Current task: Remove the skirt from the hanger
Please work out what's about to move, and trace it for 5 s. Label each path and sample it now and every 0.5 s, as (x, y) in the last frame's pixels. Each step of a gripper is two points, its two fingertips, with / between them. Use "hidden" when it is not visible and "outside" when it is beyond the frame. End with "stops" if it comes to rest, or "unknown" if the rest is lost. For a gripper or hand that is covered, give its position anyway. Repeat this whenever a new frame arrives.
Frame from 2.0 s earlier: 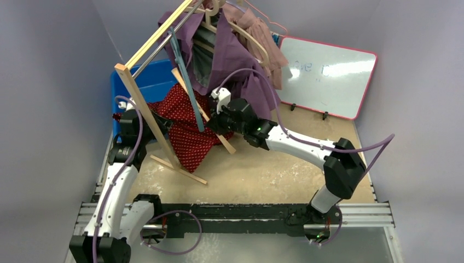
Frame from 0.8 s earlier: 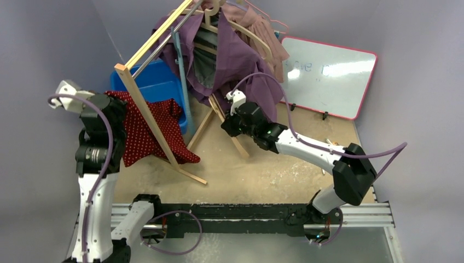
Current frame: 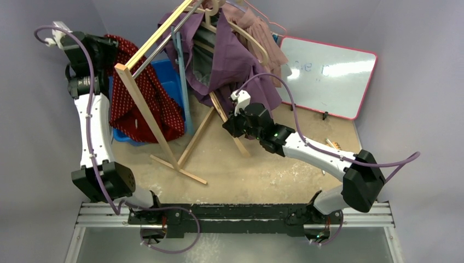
red polka-dot skirt: (142, 98) (146, 89) (153, 100) (154, 104) stops
light wooden hanger: (228, 124) (228, 123) (221, 122) (212, 119) (206, 121) (203, 118) (201, 117) stops
purple garment: (225, 61) (225, 61) (225, 62) (225, 63) (225, 64) (225, 64) (226, 65) (227, 68) stops
robot's left gripper: (115, 38)/(115, 37) (110, 26)/(110, 25) (151, 105)/(152, 105) (140, 112)/(148, 100) (164, 104)/(171, 94) (191, 108)/(193, 103) (191, 108)/(192, 105) (188, 104)/(188, 103) (186, 104)/(186, 103) (184, 101)/(184, 100) (184, 100)/(184, 99)
robot's right gripper: (225, 124)/(226, 123) (223, 124)/(224, 123) (222, 123)/(223, 122) (219, 128)/(220, 127) (214, 135)/(215, 134) (207, 129)/(208, 128) (207, 132)/(208, 131) (215, 139)/(220, 134) (232, 152)/(240, 142) (234, 142)/(237, 138) (236, 140)/(239, 136)

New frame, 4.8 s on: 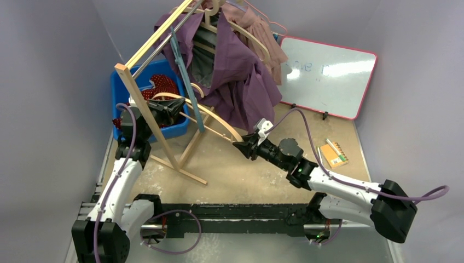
light wooden hanger: (198, 116) (200, 115) (202, 114) (201, 105) (199, 93) (199, 71) (199, 49) (196, 53) (193, 59) (202, 92) (202, 77)
robot's left gripper: (184, 99)/(183, 98) (184, 102)/(184, 101) (175, 106)/(180, 95) (142, 107)/(162, 94) (137, 114)/(159, 103) (136, 113)/(159, 103) (137, 113)/(160, 103) (138, 113)/(161, 104) stops
robot's right gripper: (234, 141)/(237, 137) (239, 140)/(242, 136) (239, 139)/(242, 135) (238, 130)/(241, 126) (232, 114)/(236, 111) (231, 89)/(236, 86) (231, 70)/(237, 67) (233, 62)/(239, 58) (232, 73)/(238, 69) (237, 80)/(241, 76) (237, 63)/(241, 60)

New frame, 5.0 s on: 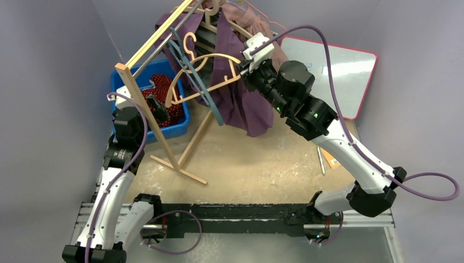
light wooden hanger: (202, 76) (202, 53) (209, 44) (203, 61) (192, 71) (178, 78) (184, 79) (192, 80) (185, 83) (176, 89) (184, 85)
blue-grey plastic hanger: (193, 78) (181, 80) (190, 76) (178, 78) (169, 83) (161, 83) (170, 84) (178, 90) (171, 97) (166, 101) (173, 97)
robot's left gripper: (141, 114)/(164, 105) (141, 114)/(164, 105) (141, 114)/(164, 105) (140, 114)/(163, 105) (140, 114)/(163, 105) (139, 113)/(161, 103) (139, 114)/(161, 104) (135, 118)/(156, 107) (136, 122)/(153, 108) (136, 119)/(150, 104) (133, 118)/(148, 104)
robot's right gripper: (236, 62)/(241, 58) (238, 43)/(242, 39) (246, 29)/(250, 25) (249, 55)/(252, 52) (243, 83)/(245, 80) (229, 99)/(231, 96) (225, 125)/(236, 111) (240, 127)/(259, 116) (255, 101)/(278, 96) (249, 58)/(272, 50) (232, 56)/(247, 48)

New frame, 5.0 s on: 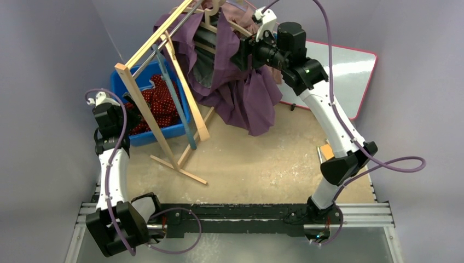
light wooden hanger: (184, 85) (191, 83) (185, 79) (180, 75) (175, 71) (176, 71) (184, 75) (185, 80) (187, 83) (181, 84) (172, 87)
blue-grey plastic hanger: (174, 97) (181, 94) (170, 94) (167, 84) (164, 77) (168, 80) (166, 82) (168, 87) (173, 93) (169, 98) (160, 100)
purple garment: (228, 70) (222, 69) (211, 71) (209, 69) (207, 69) (206, 70) (213, 77) (217, 76) (217, 73) (214, 71) (212, 71)
robot's right gripper: (231, 57)/(246, 49) (220, 59)/(229, 51) (207, 64)/(212, 58) (204, 55)/(211, 49) (198, 52)/(205, 46) (194, 53)/(200, 47) (206, 59)/(213, 55) (220, 69)/(235, 62) (217, 67)/(231, 59) (213, 54)/(226, 45) (204, 51)/(212, 45)

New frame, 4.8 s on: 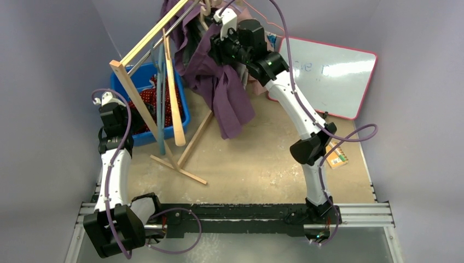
light wooden hanger: (172, 87) (173, 86) (183, 85) (188, 82) (188, 77) (184, 73) (184, 76) (183, 81) (187, 84) stops
blue-grey plastic hanger: (160, 100) (161, 100) (170, 98) (178, 95) (179, 90) (174, 84) (173, 85) (173, 90) (178, 92) stops
purple garment: (213, 70) (210, 72) (208, 74) (213, 85) (214, 88) (212, 84) (215, 88) (219, 95) (223, 95) (227, 92) (220, 88)
robot's right gripper: (209, 52)/(217, 46) (200, 51)/(208, 44) (196, 50)/(202, 44) (207, 65)/(211, 61) (218, 88)/(231, 77) (211, 81)/(219, 75) (206, 65)/(213, 59) (214, 85)/(219, 77) (216, 83)/(233, 70) (202, 53)/(221, 38) (187, 46)/(201, 34)

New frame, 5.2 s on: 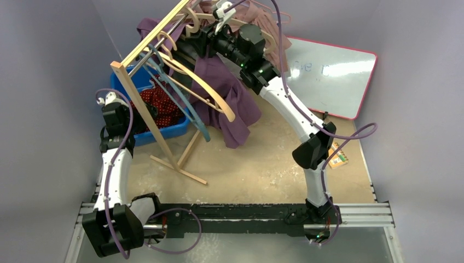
blue-grey plastic hanger: (175, 94) (173, 88) (170, 88) (170, 88) (170, 93) (167, 98) (168, 99) (171, 97) (175, 95) (178, 92) (185, 90)
purple garment: (215, 86) (217, 90) (218, 93) (221, 97) (221, 95) (217, 91) (216, 89) (218, 88) (219, 88) (213, 85) (209, 89)
wooden clothes rack: (170, 84) (168, 84) (169, 85) (171, 86) (171, 85) (172, 85) (171, 85) (171, 85) (170, 85) (174, 88) (181, 89)
robot's right gripper: (186, 38)/(195, 31) (182, 31)/(188, 25) (180, 32)/(186, 25) (190, 26)/(197, 20) (198, 58)/(218, 47) (203, 66)/(212, 61) (194, 56)/(201, 49) (203, 60)/(216, 51) (219, 85)/(229, 79) (223, 83)/(224, 82) (221, 87)/(221, 86)

